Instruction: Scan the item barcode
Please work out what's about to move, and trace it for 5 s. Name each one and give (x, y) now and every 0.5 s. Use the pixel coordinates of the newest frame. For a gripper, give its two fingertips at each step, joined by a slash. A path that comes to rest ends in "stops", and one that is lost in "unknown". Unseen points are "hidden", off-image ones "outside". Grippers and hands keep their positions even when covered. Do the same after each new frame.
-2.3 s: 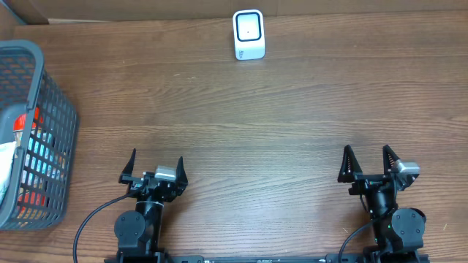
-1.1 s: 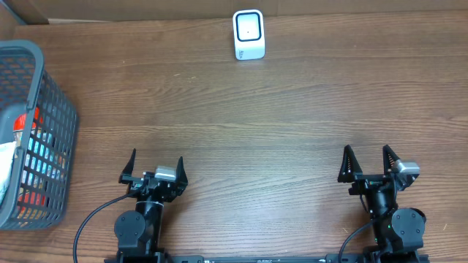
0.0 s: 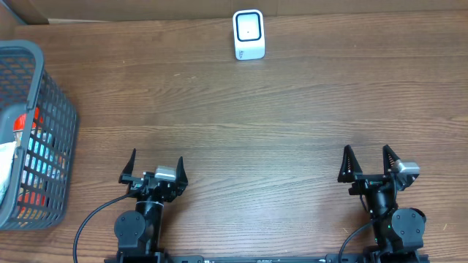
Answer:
robot's left gripper: (139, 151)/(178, 159) (139, 151)/(178, 159) (139, 151)/(178, 158) (138, 153)/(178, 156) (131, 149)/(173, 152) (133, 117)/(176, 121) (150, 95)/(187, 95) (18, 75)/(52, 45) outside outside/(10, 114) (13, 162)/(30, 133)

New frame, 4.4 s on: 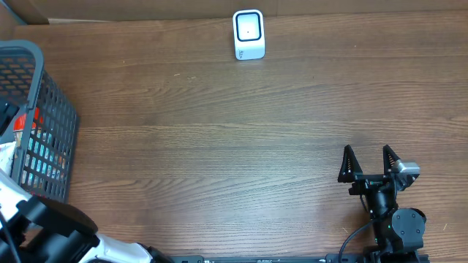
teal packet: (39, 158) (39, 158) (39, 158) (45, 137) (53, 110) (60, 84) (120, 111) (192, 151) (210, 162) stops
robot's left gripper: outside/(11, 109) (8, 160)/(26, 130) (32, 160)/(47, 140) (44, 152)/(44, 151) outside (20, 74)/(20, 74) (178, 109)/(178, 109) (207, 152)/(207, 152) (211, 160)/(213, 160) (184, 133)/(216, 126) (68, 66)/(106, 44)

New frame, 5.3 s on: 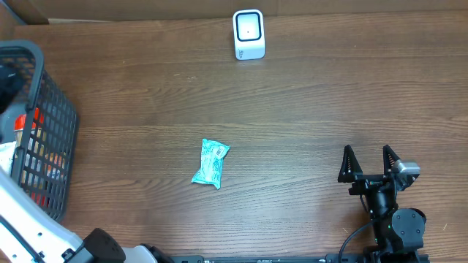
spaghetti pack with orange ends: (29, 161) (29, 161) (29, 161) (29, 161) (28, 160) (23, 150) (15, 127) (4, 94) (41, 77) (108, 72) (158, 87)
small orange pack: (56, 164) (56, 164) (56, 164) (56, 164) (56, 162) (57, 156) (60, 150) stops
robot's left gripper: outside/(14, 70) outside outside/(24, 121) (21, 170)/(46, 143) (23, 172)/(49, 149) (33, 159)/(35, 158) (3, 116)/(5, 114) outside outside/(1, 27) (128, 32)/(130, 32) (162, 79)/(164, 79)

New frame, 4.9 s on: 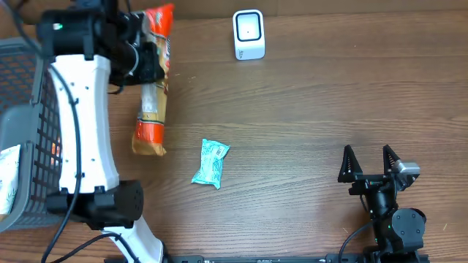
teal packet: (211, 164) (211, 164) (214, 164) (220, 166) (224, 167) stops
spaghetti pack with orange ends: (154, 80) (178, 115) (191, 157) stops
small orange pack: (60, 150) (60, 150) (60, 150) (60, 150) (60, 150) (60, 150) (60, 150) (60, 150) (60, 150) (59, 150) (39, 138)
robot's left gripper: (156, 73)/(158, 73) (180, 109)/(182, 109) (184, 147)/(204, 145) (158, 81)/(196, 76) (21, 90)/(62, 59) outside (2, 159)/(18, 121) (21, 164)/(43, 134) (46, 173)/(65, 149) (56, 159)/(60, 153) (52, 155)/(52, 154)

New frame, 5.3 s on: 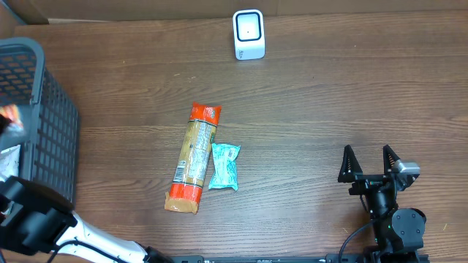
small orange pack: (10, 119) (65, 93) (171, 91) (215, 128) (250, 157) stops
robot's left gripper: (7, 121)/(7, 121) (49, 68)/(50, 68) (171, 94)/(171, 94) (242, 138)/(243, 138) (236, 145)/(256, 144) (130, 66)/(157, 58) (1, 124)/(18, 97) (9, 155)/(25, 127) outside outside outside/(16, 175)

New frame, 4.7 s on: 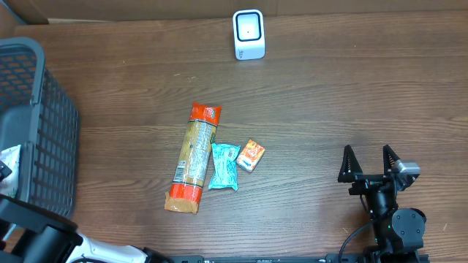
teal packet: (224, 167) (224, 167) (224, 167) (224, 167) (224, 167) (224, 167) (224, 167) (224, 167) (235, 165) (245, 166) (247, 166)
spaghetti pack with orange ends: (194, 158) (194, 158) (194, 158) (194, 158) (194, 158) (194, 158) (194, 158) (194, 158) (208, 158) (218, 158) (219, 158)
small orange pack: (250, 156) (250, 156) (250, 156) (250, 156) (250, 156) (250, 156) (250, 156) (250, 156) (259, 154) (268, 155) (270, 155)
white tube with gold cap: (6, 181) (7, 180) (12, 172) (17, 154) (7, 88) (61, 63) (129, 92) (174, 139) (186, 144) (194, 145) (195, 145)
robot's left gripper: outside/(3, 170) outside/(19, 178) (18, 189)/(28, 182) (38, 168)/(39, 167) outside (44, 62)/(45, 61) (165, 112)/(166, 111) (176, 148)/(177, 148) (188, 155)/(189, 155) (198, 154)/(201, 153) (177, 140)/(208, 134)

